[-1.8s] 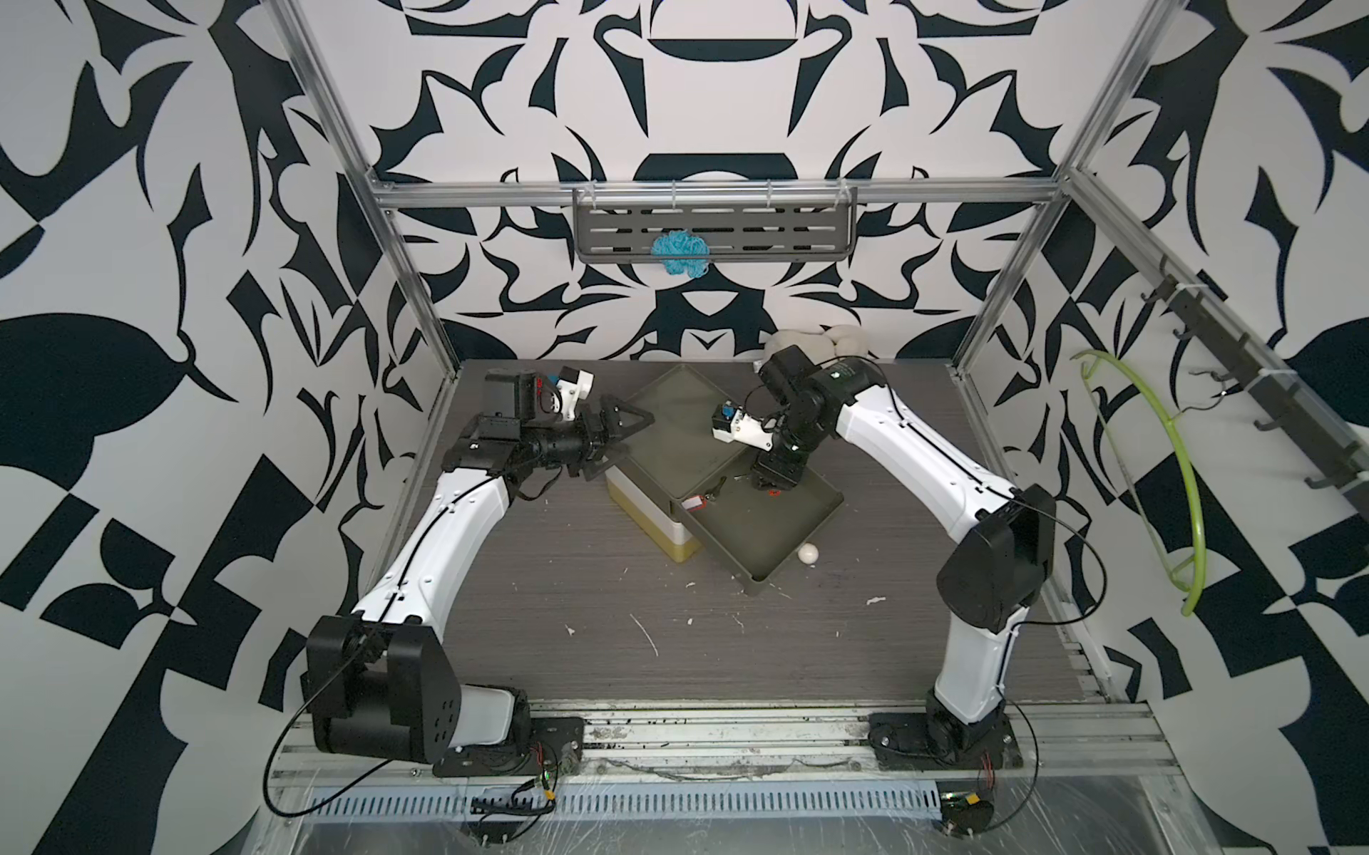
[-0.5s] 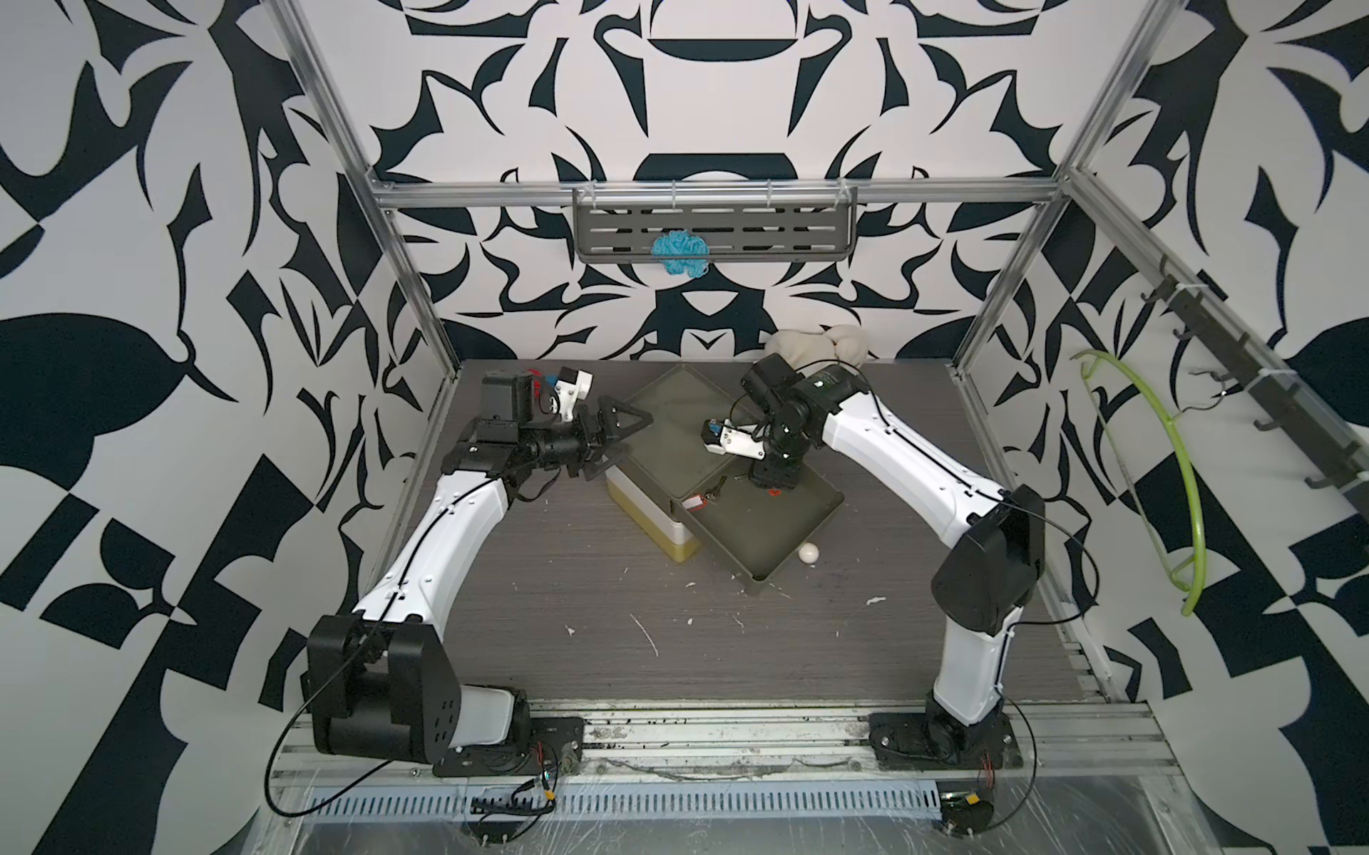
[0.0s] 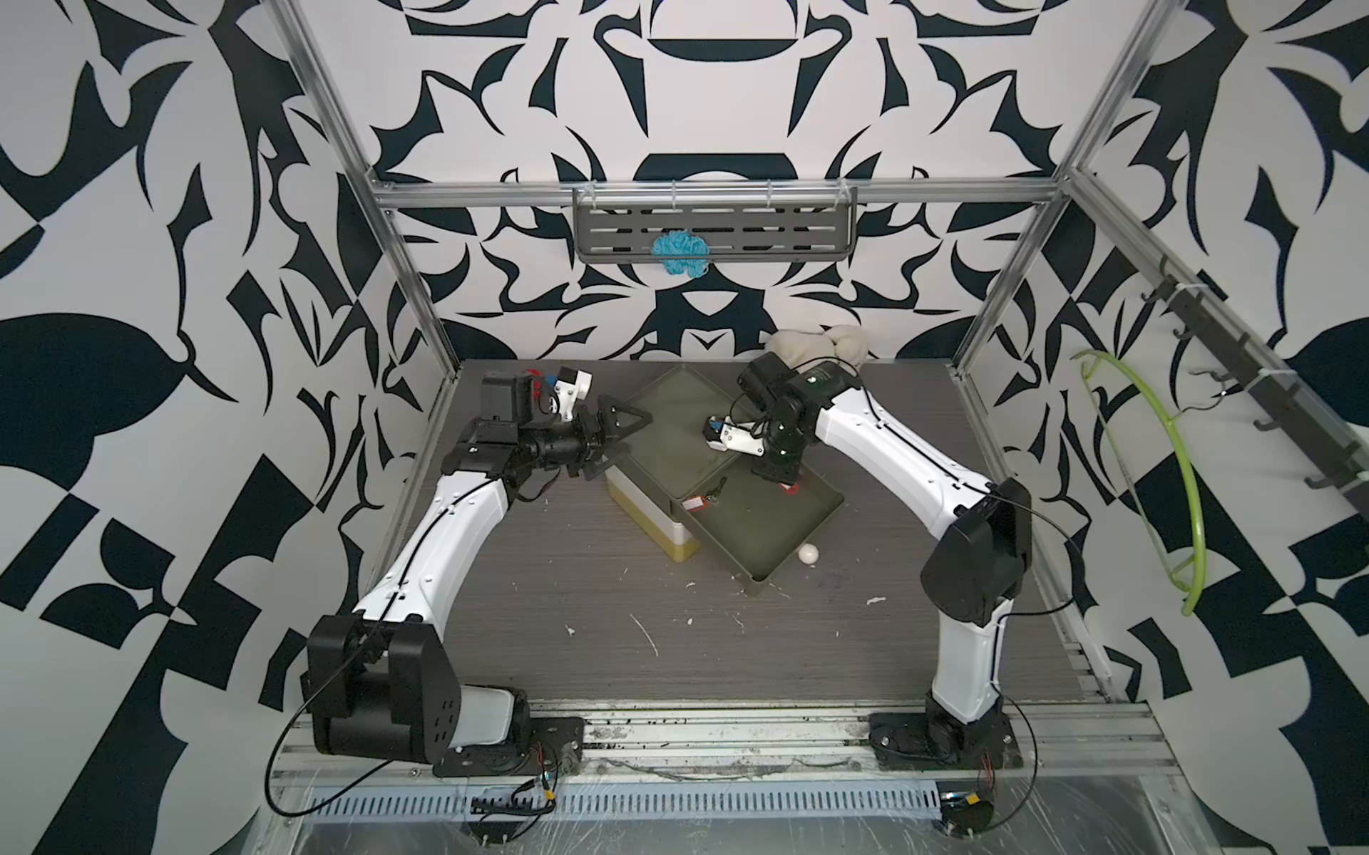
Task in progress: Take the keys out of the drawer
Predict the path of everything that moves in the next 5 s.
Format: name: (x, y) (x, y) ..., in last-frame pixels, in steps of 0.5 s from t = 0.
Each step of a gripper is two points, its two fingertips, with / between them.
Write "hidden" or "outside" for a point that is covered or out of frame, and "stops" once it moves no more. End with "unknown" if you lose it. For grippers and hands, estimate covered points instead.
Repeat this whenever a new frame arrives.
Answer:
key with red tag: (785, 485) (783, 485) (841, 417) (854, 461) (847, 512) stops
left gripper: (652, 415)/(652, 421) (652, 415)/(652, 421) (650, 417)/(650, 423) (644, 427)/(643, 435) (640, 438)/(638, 447) (646, 438)/(646, 446) (670, 436)/(670, 442) stops
right gripper: (770, 479)/(779, 483) (768, 477)/(776, 481) (843, 404)/(849, 413) (856, 452)/(861, 459) (847, 498)/(853, 503) (823, 464)/(833, 475) (742, 498)/(755, 508) (730, 516)/(743, 525) (714, 513)/(726, 525) (703, 510)/(713, 525) (700, 509)/(708, 522)

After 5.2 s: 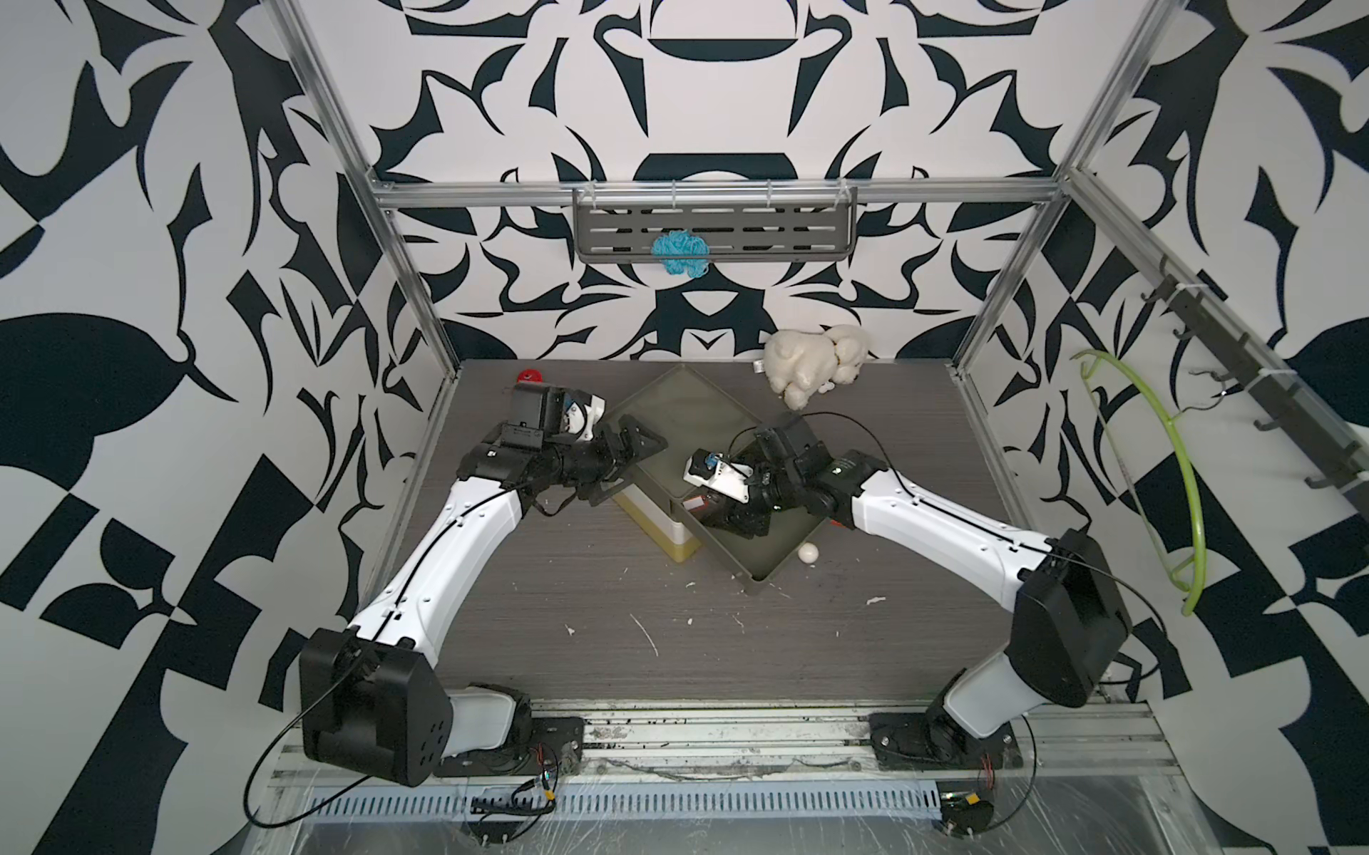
key with red tag: (702, 498) (698, 498) (742, 512) (833, 464) (860, 484) (855, 526) (855, 534) (854, 542) (853, 545) hidden (853, 545)
left gripper: (665, 438)/(665, 445) (660, 445)/(660, 451) (657, 449)/(657, 455) (652, 454)/(652, 460) (642, 473)/(641, 481) (637, 481)/(635, 489) (641, 447)/(640, 455) (646, 413)/(646, 422) (693, 400)/(691, 408) (702, 404)/(702, 413) (706, 404)/(706, 413)
right gripper: (699, 509)/(708, 522) (699, 498)/(706, 506) (733, 499)/(740, 506) (831, 449)/(835, 457) (862, 468)/(865, 475) (856, 505)/(862, 512) (858, 505)/(868, 518) (859, 506)/(874, 524) (851, 545)/(866, 562) (817, 534)/(832, 551) (798, 504)/(813, 522)

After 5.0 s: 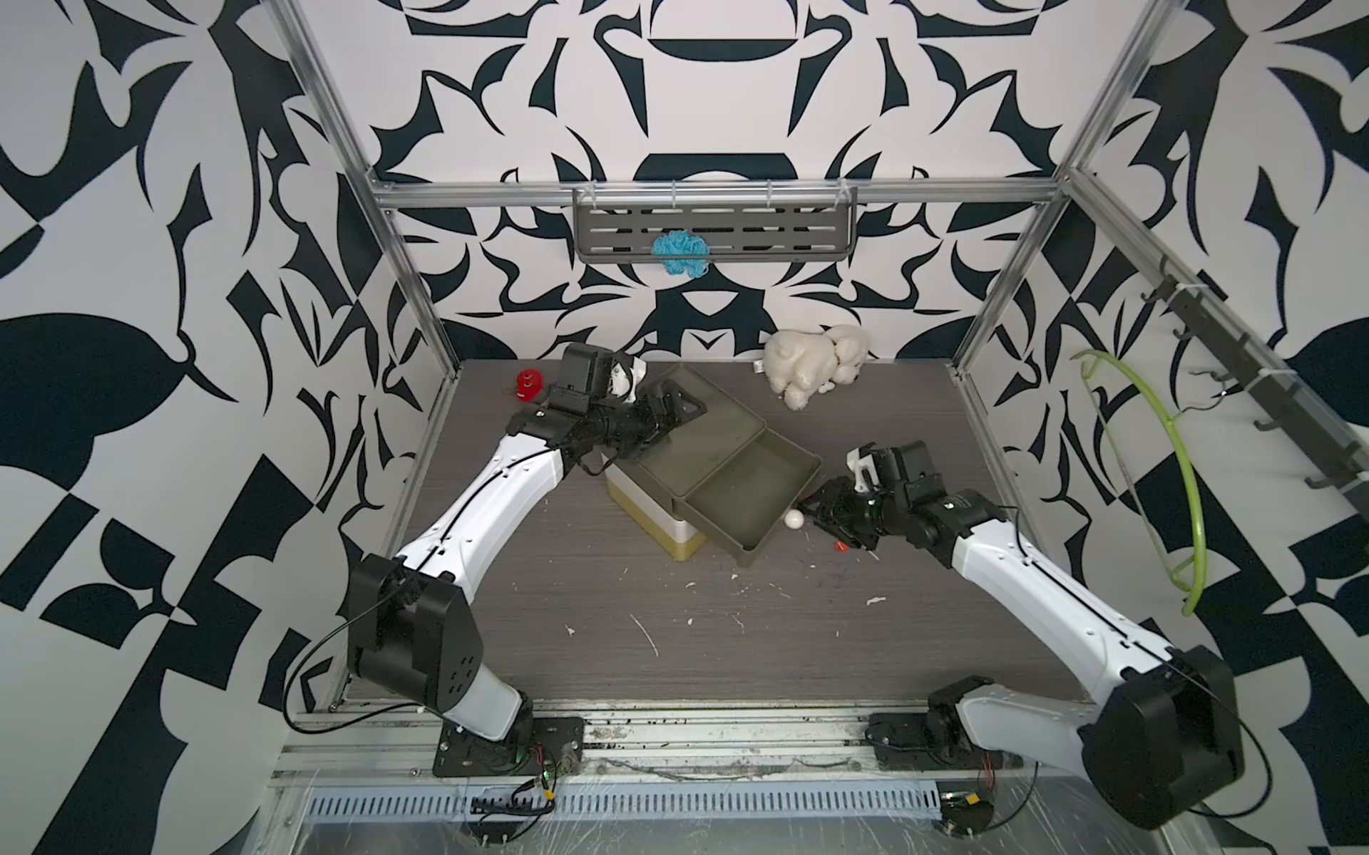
olive drawer with white knob: (744, 489) (717, 471) (691, 449) (691, 449) (691, 449) (691, 449) (690, 450) (689, 451) (689, 453) stops
left gripper: (706, 404)/(706, 413) (708, 407)/(708, 414) (705, 414)/(705, 420) (702, 419)/(702, 425) (691, 415)/(691, 421) (693, 415)/(693, 423) (686, 417)/(686, 425) (680, 420)/(680, 427) (677, 419)/(677, 426) (679, 413)/(679, 421) (682, 408)/(682, 417)
right gripper: (798, 504)/(813, 522) (771, 484)/(786, 501) (745, 470)/(759, 487) (757, 477)/(776, 496) (734, 500)/(753, 519) (729, 500)/(747, 517) (742, 476)/(754, 493) (754, 452)/(761, 470) (763, 449)/(769, 467) (766, 482)/(778, 501) (745, 530)/(764, 547)

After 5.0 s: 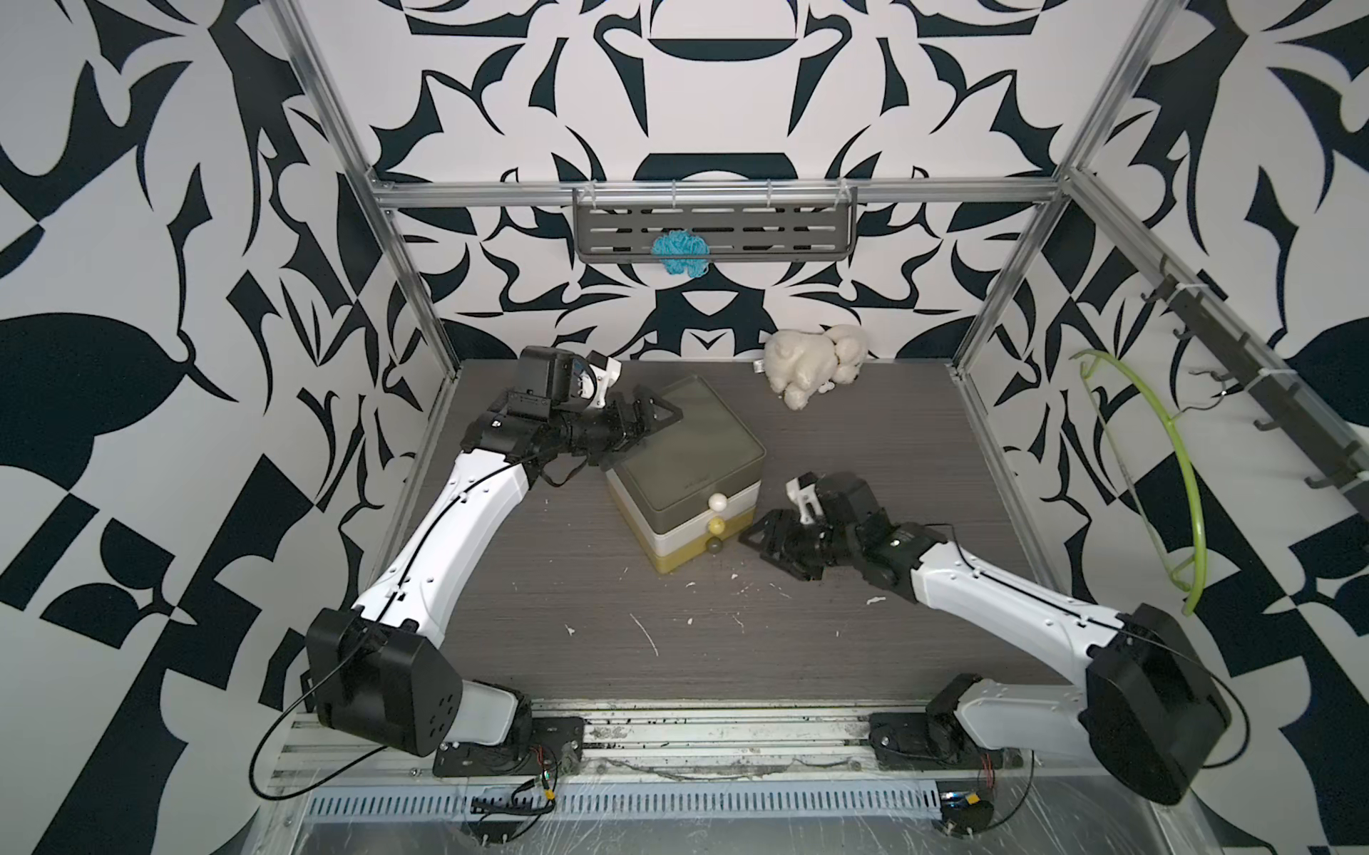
white drawer with yellow knob: (687, 481) (687, 481) (687, 481) (687, 481) (687, 481) (690, 484) (722, 511) stops
right gripper: (738, 537)/(757, 554) (708, 540)/(725, 555) (703, 525)/(719, 540) (704, 522)/(717, 535) (704, 522)/(714, 533) (708, 523)/(715, 534) (753, 551)/(761, 562) (806, 574)/(816, 589) (770, 559)/(777, 570) (758, 552)/(764, 560) (753, 542)/(760, 553)

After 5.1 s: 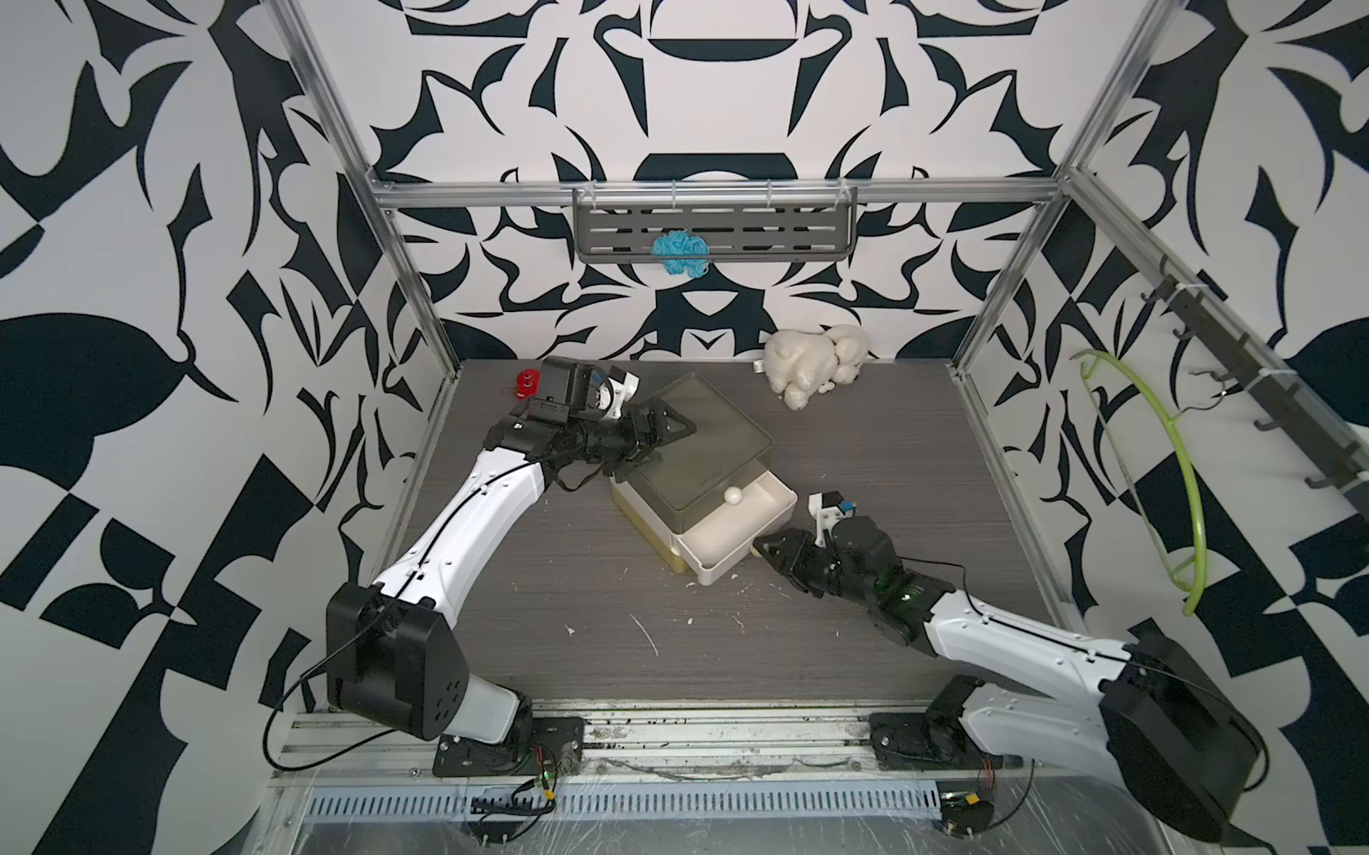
white drawer with yellow knob: (719, 509) (726, 515) (736, 523) (757, 541) stops
right gripper: (753, 541)/(759, 551) (763, 548)/(769, 559) (775, 558)/(782, 569) (802, 577)/(811, 590) (824, 573)/(834, 588) (772, 530)/(781, 541) (752, 514)/(764, 528) (746, 508)/(756, 521) (746, 510)/(756, 523) (763, 528)/(774, 541) (751, 512)/(762, 524)

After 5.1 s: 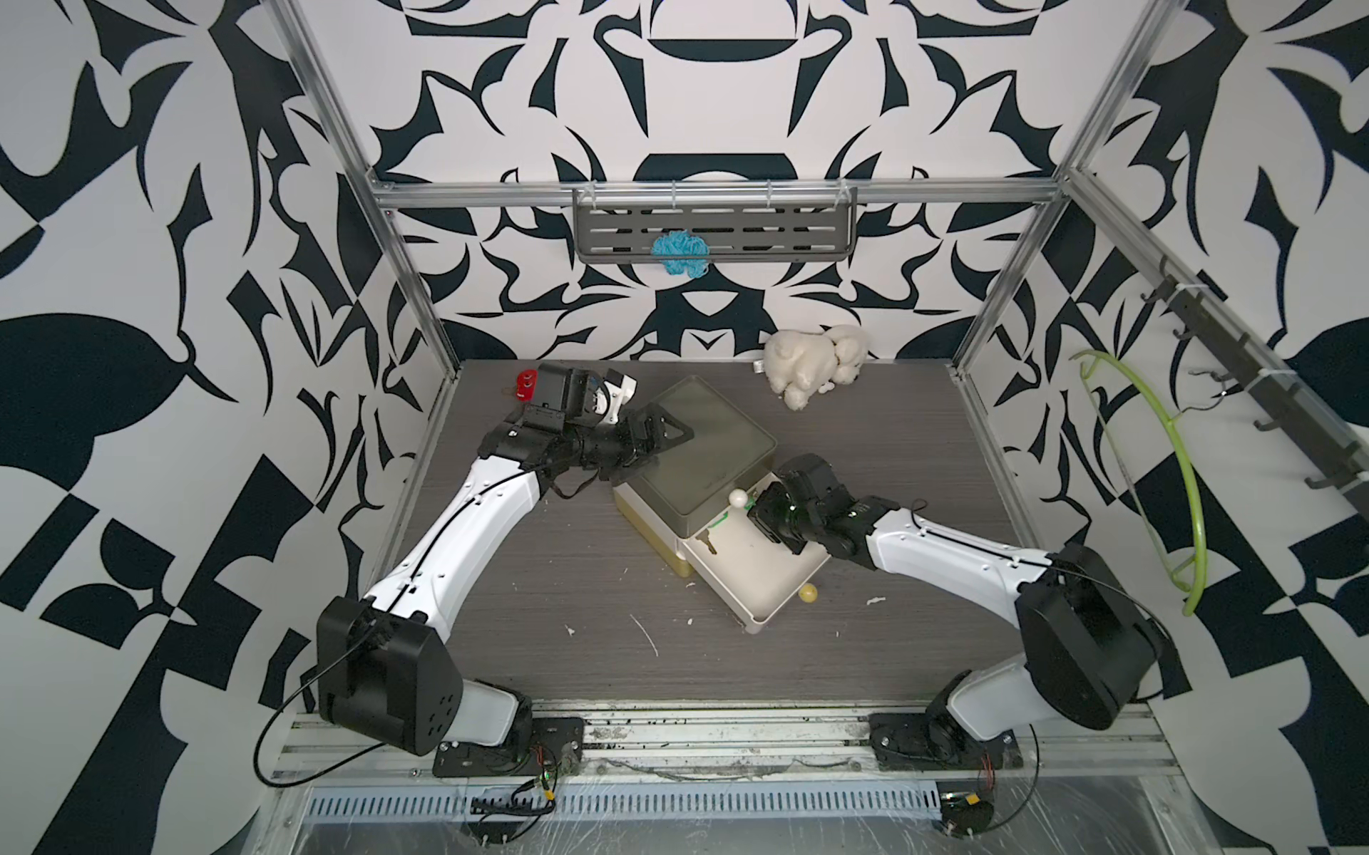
key with bright green tag: (751, 502) (751, 502) hidden hidden (770, 539) stops
left gripper: (693, 432)/(693, 438) (690, 432)/(690, 438) (687, 434)/(687, 440) (687, 434)/(687, 440) (687, 434)/(687, 440) (685, 434)/(685, 440) (680, 442)/(680, 451) (676, 455)/(676, 464) stops
right gripper: (749, 509)/(759, 522) (747, 503)/(757, 516) (747, 497)/(755, 510) (750, 509)/(758, 519) (774, 539)/(781, 548) (770, 519)/(776, 528) (765, 527)/(774, 534) (761, 538)/(773, 547) stops

